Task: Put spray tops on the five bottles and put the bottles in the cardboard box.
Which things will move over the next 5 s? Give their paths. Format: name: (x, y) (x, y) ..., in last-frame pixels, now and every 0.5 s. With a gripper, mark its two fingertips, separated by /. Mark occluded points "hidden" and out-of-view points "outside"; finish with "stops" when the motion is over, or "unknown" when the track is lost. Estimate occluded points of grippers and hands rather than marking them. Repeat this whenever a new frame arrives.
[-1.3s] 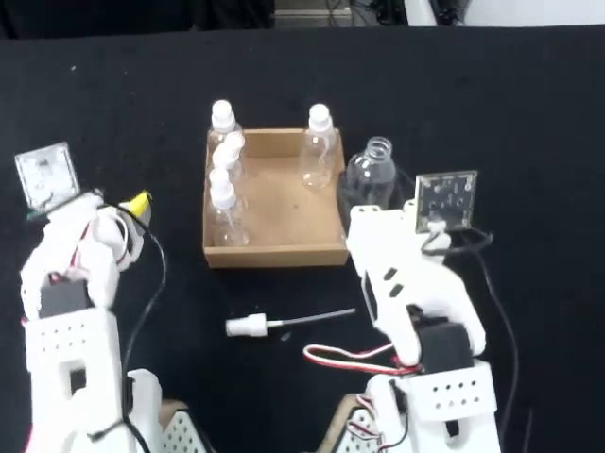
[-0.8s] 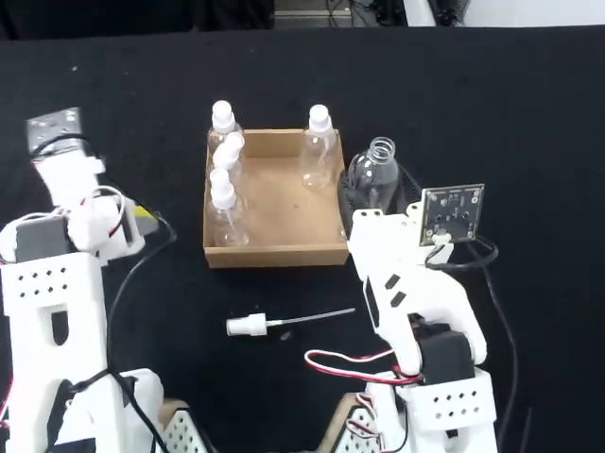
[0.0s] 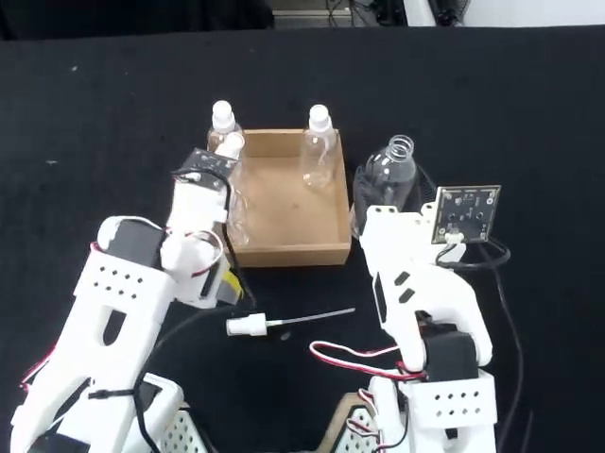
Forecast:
clear plastic bottle: (385, 184) (397, 183) (409, 183) (422, 182) stops
left gripper: (239, 300)/(219, 283) (249, 320)/(229, 293) (259, 340)/(239, 303) (268, 360)/(249, 313) (267, 357)/(247, 314) (265, 355)/(246, 314) (260, 346)/(246, 318) (258, 343)/(247, 319) (258, 343)/(247, 319) (258, 343)/(247, 319) (250, 348)/(239, 326)
right gripper: (360, 167)/(412, 160) (375, 164)/(426, 160) (389, 161)/(441, 160) (404, 159)/(455, 160) stops

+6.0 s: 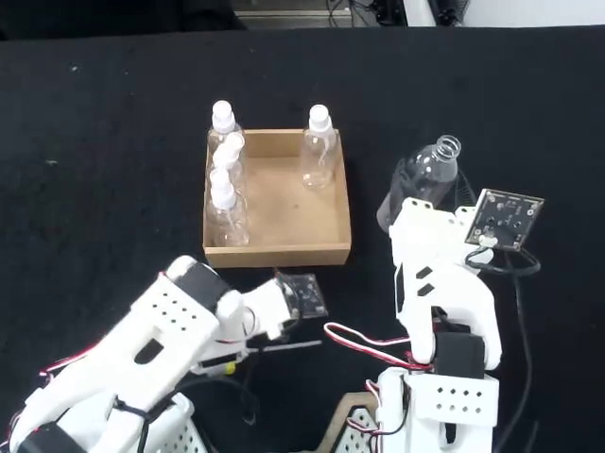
white spray top with tube: (233, 354) (199, 332) (156, 312) (94, 303) (83, 316) (94, 340) (96, 342) stops
left gripper: (225, 368)/(215, 347) (184, 350)/(176, 327) (137, 333)/(130, 308) (84, 321)/(71, 301) (71, 319)/(51, 306) (80, 321)/(51, 324) (93, 322)/(60, 347) (101, 324)/(65, 360) (95, 319)/(67, 363) (95, 319)/(67, 363) (105, 321)/(71, 364)

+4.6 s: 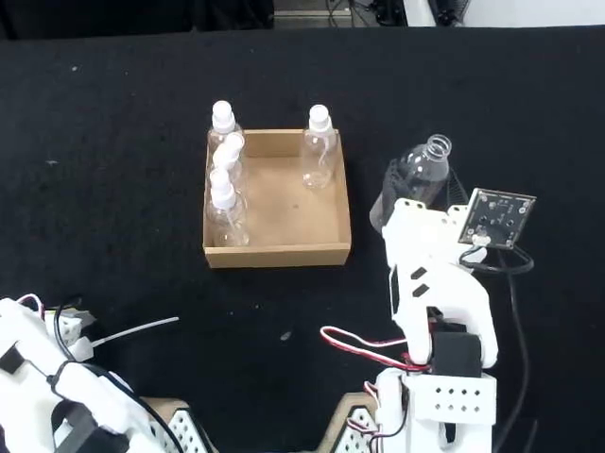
clear plastic bottle: (412, 184) (410, 184) (409, 184) (409, 184) (409, 184) (409, 184) (409, 185) (396, 196) (348, 218) (293, 245) (289, 246)
white spray top with tube: (96, 344) (96, 344) (75, 336) (52, 328) (45, 324) (42, 321) (24, 308) (14, 257) (65, 152) (216, 58) (309, 86)
left gripper: (95, 319)/(67, 363) (107, 322)/(72, 364) (92, 303)/(56, 347) (76, 283)/(39, 328) (84, 286)/(26, 320) (77, 299)/(25, 319) (46, 290)/(12, 304) (25, 228)/(1, 239) (82, 121)/(50, 126) (259, 50)/(200, 43) (351, 84)/(299, 68)
right gripper: (393, 160)/(445, 161) (391, 160)/(443, 161) (391, 160)/(443, 161) (391, 160)/(443, 161) (391, 160)/(443, 161) (391, 160)/(443, 161) (391, 162)/(443, 163) (374, 176)/(428, 173) (319, 204)/(371, 189) (262, 234)/(311, 208) (258, 236)/(307, 210)

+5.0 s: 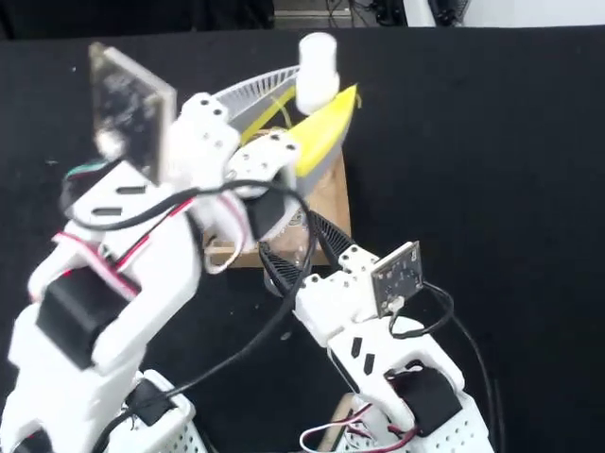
clear plastic bottle: (289, 246) (289, 246) (290, 246) (293, 245) (316, 235) (367, 219) (405, 204) (454, 202) (496, 198) (513, 175) (524, 177)
white spray top with tube: (315, 89) (309, 121) (311, 157) (298, 204) (320, 195) (379, 176) (425, 158) (475, 157) (520, 162) (536, 138) (547, 144)
left gripper: (356, 87)/(305, 70) (345, 121)/(301, 104) (349, 158)/(297, 137) (322, 188)/(225, 158) (182, 164)/(109, 163) (162, 197)/(122, 206) (181, 222)/(144, 229) stops
right gripper: (258, 236)/(307, 210) (258, 236)/(308, 210) (259, 237)/(308, 210) (263, 235)/(312, 209) (287, 223)/(338, 200) (337, 200)/(395, 187) (377, 180)/(442, 175) (427, 176)/(492, 177) (473, 174)/(532, 182) (488, 156)/(542, 166) (503, 157)/(552, 171)

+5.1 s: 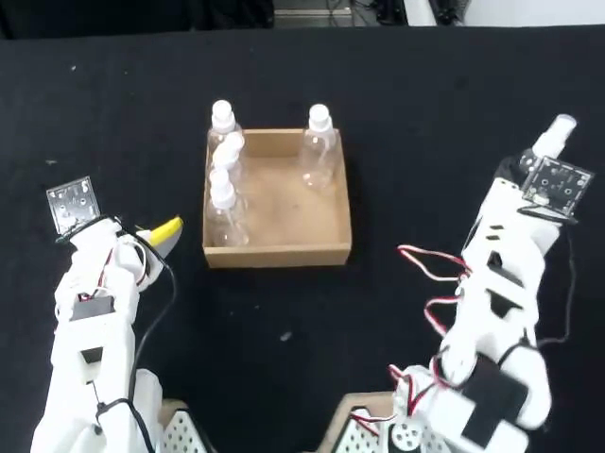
clear plastic bottle: (527, 179) (520, 195) (521, 197) (524, 199) (527, 201) (527, 202) (527, 202) (514, 194) (492, 179) (449, 175) (381, 190)
white spray top with tube: (549, 147) (542, 168) (543, 171) (546, 175) (548, 179) (549, 181) (549, 181) (532, 172) (507, 153) (460, 148) (388, 163)
left gripper: (181, 219)/(145, 228) (181, 219)/(145, 228) (181, 219)/(145, 228) (185, 220)/(148, 229) (191, 220)/(153, 229) stops
right gripper: (506, 159)/(554, 174) (501, 174)/(547, 190) (503, 175)/(551, 193) (507, 175)/(560, 198) (512, 174)/(571, 205) (518, 171)/(579, 203) (517, 171)/(578, 200) (504, 166)/(544, 183) (474, 148)/(521, 159) (425, 143)/(479, 147) (354, 160)/(408, 157)

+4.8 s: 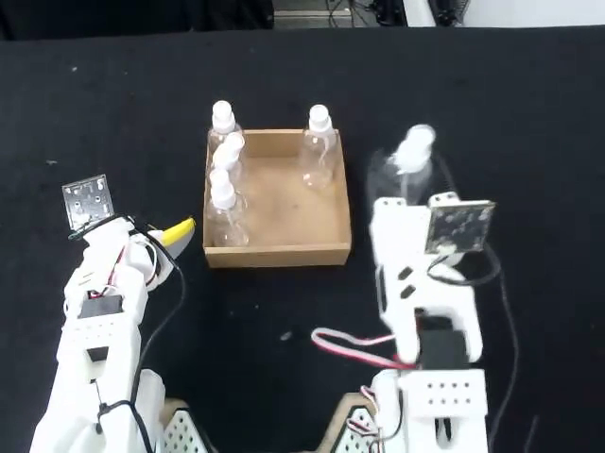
clear plastic bottle: (405, 183) (346, 200) (327, 199) (323, 204) (322, 206) (322, 208) (322, 209) (320, 212) (321, 220) stops
white spray top with tube: (412, 157) (352, 172) (332, 173) (327, 178) (325, 180) (324, 183) (324, 183) (322, 187) (324, 198) (325, 206) (324, 204)
right gripper: (377, 151)/(435, 151) (319, 173)/(369, 167) (302, 178)/(346, 171) (299, 186)/(341, 179) (299, 189)/(340, 181) (299, 191)/(339, 183) (299, 192)/(339, 183) (296, 196)/(337, 185) (294, 197)/(346, 183) (294, 197)/(353, 181) (295, 199)/(354, 181)

